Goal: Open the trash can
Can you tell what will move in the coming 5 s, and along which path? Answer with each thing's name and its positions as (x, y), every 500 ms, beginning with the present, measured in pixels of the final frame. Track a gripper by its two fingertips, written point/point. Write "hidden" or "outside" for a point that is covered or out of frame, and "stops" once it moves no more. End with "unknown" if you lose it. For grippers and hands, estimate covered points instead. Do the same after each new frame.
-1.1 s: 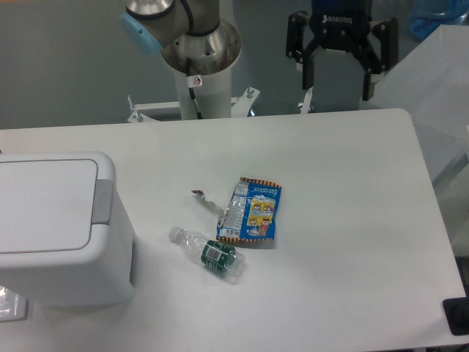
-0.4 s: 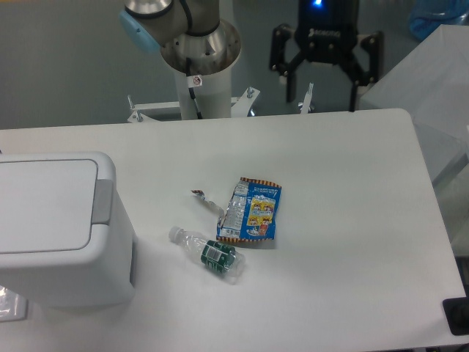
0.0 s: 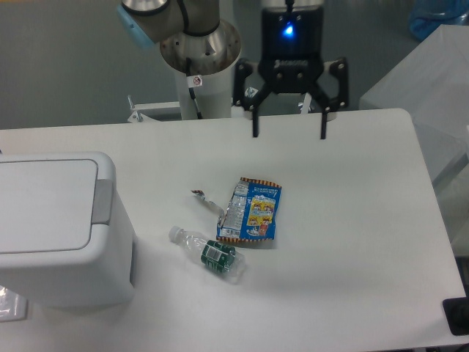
gripper: (322, 136)/(260, 136) (240, 170)/(180, 164) (182, 189)/(121, 183) (168, 200)/(108, 195) (168, 203)/(109, 198) (168, 206)/(111, 201) stops

